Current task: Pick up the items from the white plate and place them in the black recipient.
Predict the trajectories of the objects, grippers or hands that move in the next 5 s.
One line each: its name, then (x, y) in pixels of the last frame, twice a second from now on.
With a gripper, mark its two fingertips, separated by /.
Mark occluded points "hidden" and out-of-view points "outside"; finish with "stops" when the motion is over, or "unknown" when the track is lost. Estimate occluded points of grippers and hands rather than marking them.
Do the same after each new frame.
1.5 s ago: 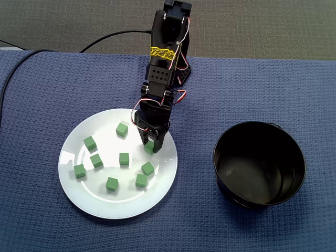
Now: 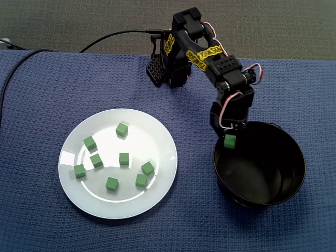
green cube: (230, 141) (246, 153) (262, 165) (269, 170) stops
green cube: (122, 130) (122, 130) (122, 130) (121, 130) (119, 129) (122, 128) (175, 133) (243, 153) (243, 164) (243, 175) (243, 177)
gripper: (224, 141)/(227, 142) (209, 144)/(224, 151) (125, 116)/(134, 126) (113, 124)/(123, 133) (113, 128)/(120, 133) (114, 131)/(116, 132) (179, 122)/(180, 123) (239, 160)/(241, 161) (237, 166)/(242, 169) (236, 145)/(256, 148) (128, 122)/(132, 136)

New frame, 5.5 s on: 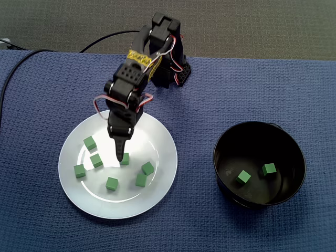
green cube: (124, 159) (124, 158) (133, 154) (176, 135) (219, 117) (243, 140) (242, 153) (237, 157) stops
green cube: (148, 169) (148, 169) (148, 169) (148, 169) (148, 169) (148, 169) (148, 169) (148, 169) (148, 169) (148, 169) (155, 159)
gripper: (125, 135)/(119, 152) (124, 146)/(120, 160) (125, 151)/(124, 154) (122, 131)/(121, 133) (209, 107)/(211, 107) (242, 146)/(244, 147) (241, 142)/(259, 148) (160, 126)/(166, 142) (138, 144)/(142, 162) (137, 154)/(142, 170) (142, 159)/(146, 169)

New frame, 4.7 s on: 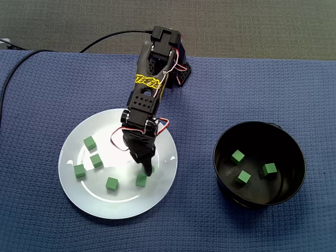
green cube: (148, 169) (160, 153) (173, 137) (186, 121) (240, 135) (254, 164) (256, 173) stops
gripper: (137, 156)/(142, 170) (144, 161)/(148, 170) (146, 163)/(146, 164) (180, 123)/(181, 124) (244, 139)/(246, 139) (247, 149)/(257, 152) (214, 133)/(227, 145) (144, 142)/(137, 159) (139, 159)/(132, 176) (141, 167)/(135, 181) (148, 170)/(146, 177)

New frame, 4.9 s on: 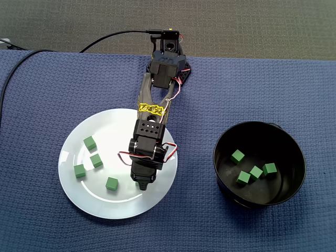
green cube: (256, 173) (256, 173) (256, 173) (256, 173) (256, 173) (257, 174) (264, 179) stops
green cube: (141, 180) (141, 179) (141, 171) (166, 141) (247, 134) (247, 155) (253, 170) stops
gripper: (148, 170)/(145, 178) (148, 170)/(147, 174) (144, 166)/(143, 168) (167, 133)/(168, 134) (244, 135)/(246, 135) (242, 149)/(249, 150) (192, 118)/(209, 120) (118, 109)/(133, 112) (86, 131)/(102, 135) (76, 142)/(92, 147) (73, 148)/(87, 152)

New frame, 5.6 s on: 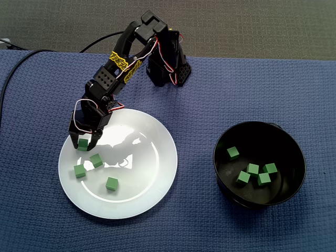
green cube: (83, 144) (90, 127) (170, 141) (249, 156) (251, 165) (253, 170) stops
green cube: (96, 161) (96, 161) (96, 161) (96, 161) (96, 161) (96, 161) (96, 161) (96, 161) (95, 159) (94, 151) (113, 128)
gripper: (77, 149)/(79, 150) (83, 131)/(84, 133) (175, 124)/(176, 125) (244, 158)/(245, 159) (240, 154)/(262, 165) (127, 134)/(133, 151) (89, 137)/(88, 156) (93, 148)/(93, 164) (92, 153)/(92, 162) (92, 152)/(92, 154) (105, 124)/(105, 125)

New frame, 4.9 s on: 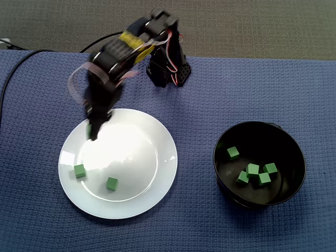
green cube: (92, 132) (191, 121) (253, 147) (250, 158) stops
green cube: (112, 184) (112, 184) (112, 184) (112, 184) (112, 184) (112, 184) (112, 184) (112, 184) (112, 184) (111, 182) (101, 169)
gripper: (91, 131)/(91, 132) (198, 123)/(200, 123) (247, 150)/(249, 150) (244, 149)/(258, 151) (155, 145)/(169, 151) (101, 158)/(113, 166) (100, 175)/(112, 182) (101, 181)/(112, 188) (105, 185)/(113, 189) (107, 187)/(109, 187) (108, 163)/(109, 164)

